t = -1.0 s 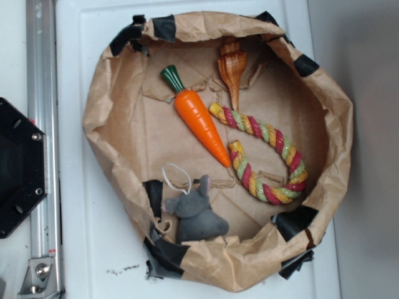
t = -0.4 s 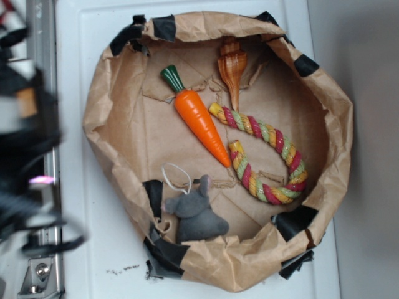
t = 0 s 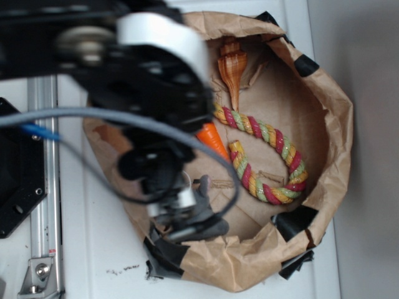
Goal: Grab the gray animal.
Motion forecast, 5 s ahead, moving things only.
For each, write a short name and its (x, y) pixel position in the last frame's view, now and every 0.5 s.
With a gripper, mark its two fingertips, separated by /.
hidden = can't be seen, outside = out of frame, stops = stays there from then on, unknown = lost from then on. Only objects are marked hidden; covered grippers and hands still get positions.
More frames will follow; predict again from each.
gray plush mouse: (196, 214) (196, 214) (196, 214) (195, 215) (195, 215) (195, 215) (202, 214) (217, 212) (240, 214) (232, 214) (231, 214)
orange plastic carrot: (196, 116) (196, 116) (194, 120) (171, 118) stops
robot's right gripper: (139, 110)/(160, 184) (248, 162)/(268, 216) (237, 185)/(249, 241) (226, 139)/(244, 207) (232, 127)/(252, 198) (188, 128)/(197, 194) (160, 145)/(166, 208) (188, 170)/(196, 226) (214, 195)/(220, 241) (207, 197)/(209, 223) (204, 162)/(208, 187)

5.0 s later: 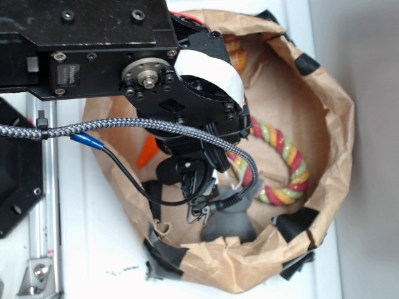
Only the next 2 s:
gray plush mouse: (231, 214) (231, 214) (231, 214) (231, 205) (221, 166)
robot's right gripper: (204, 162)/(208, 187) (237, 151)/(253, 205) (240, 185)/(249, 241) (245, 204)/(250, 239) (241, 174)/(245, 207)

